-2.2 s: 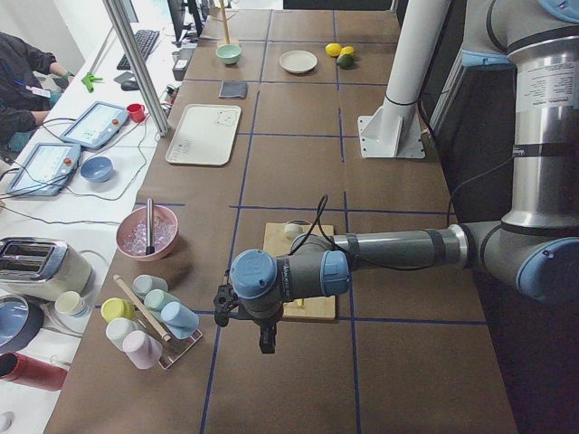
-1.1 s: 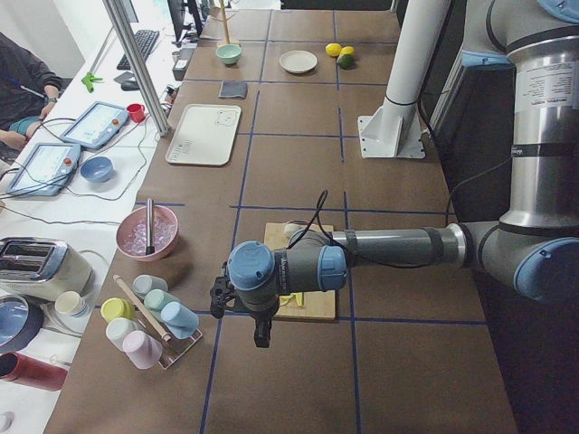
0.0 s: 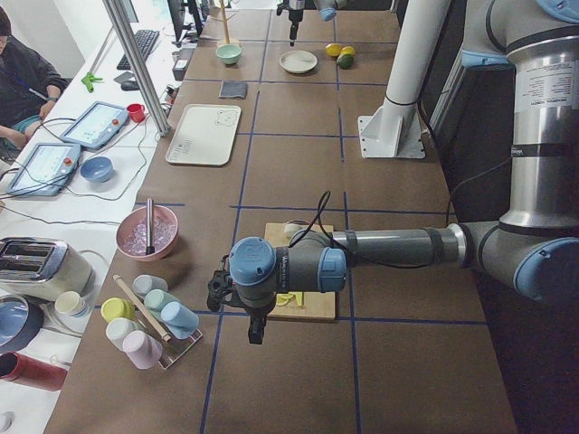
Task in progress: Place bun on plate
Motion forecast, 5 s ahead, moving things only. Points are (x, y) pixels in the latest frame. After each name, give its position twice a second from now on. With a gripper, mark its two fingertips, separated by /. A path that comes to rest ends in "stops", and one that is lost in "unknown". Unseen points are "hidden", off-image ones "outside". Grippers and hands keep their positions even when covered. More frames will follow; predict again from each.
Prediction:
round cream plate: (298, 61) (298, 61) (298, 61) (298, 61) (298, 61) (299, 61) (295, 64) (285, 69) (288, 87) (291, 106) (294, 122)
robot's right gripper: (293, 45)/(295, 39) (296, 51)/(299, 43) (297, 51)/(299, 44) (300, 53)/(301, 46) (300, 54)/(301, 49) (300, 52)/(300, 52) (300, 48)/(300, 48) (290, 58)/(290, 58) (290, 84)/(290, 84) (298, 107)/(298, 107) (302, 112)/(302, 111)

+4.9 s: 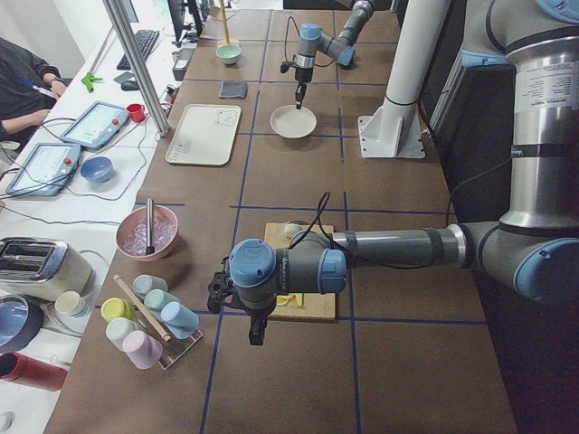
small white bun: (293, 231) (293, 231) (293, 231) (293, 231) (293, 231) (293, 231) (293, 231) (293, 231) (293, 230) (292, 229) (288, 214)
robot's left gripper: (261, 336)/(266, 301) (260, 336)/(266, 301) (255, 322)/(260, 288) (264, 268)/(267, 240) (287, 231)/(287, 208) (294, 239)/(294, 218) (296, 243)/(296, 222) (297, 242)/(297, 222) (297, 239)/(297, 226) (297, 236)/(297, 229) (296, 231)/(296, 225)
robot's right gripper: (302, 111)/(302, 111) (302, 113)/(303, 111) (297, 108)/(301, 101) (290, 90)/(293, 80) (281, 70)/(282, 60) (276, 45)/(276, 36) (278, 30)/(276, 22) (279, 28)/(277, 19) stops

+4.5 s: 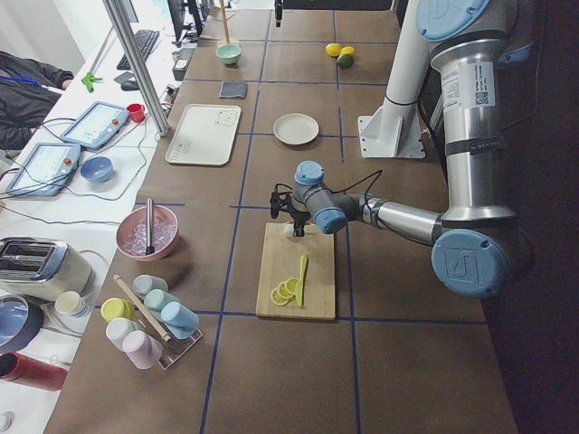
small white bun: (292, 230) (288, 215) (282, 188) (282, 150) (289, 127) (292, 126) (295, 128) stops
robot's left gripper: (297, 236)/(297, 229) (296, 232)/(296, 225) (287, 197)/(287, 192) (288, 150)/(288, 146) (294, 129)/(293, 124) (297, 129)/(296, 125) (298, 131)/(298, 127) (301, 133)/(300, 127) (301, 134)/(299, 122) (289, 131)/(288, 117) (270, 154)/(272, 138)
robot's right gripper: (278, 26)/(277, 18) (279, 24)/(278, 16) (280, 21)/(279, 13) (284, 12)/(283, 3) (288, 6)/outside stops

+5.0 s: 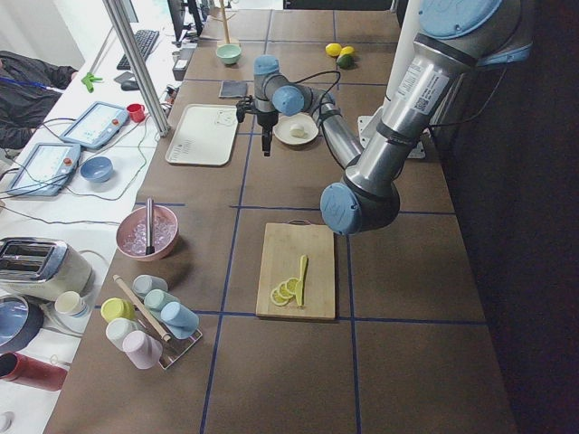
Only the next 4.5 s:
robot's left gripper: (268, 156)/(270, 140) (247, 202)/(253, 183) (231, 265)/(241, 239) (241, 328)/(250, 295) (249, 339)/(253, 304) stops

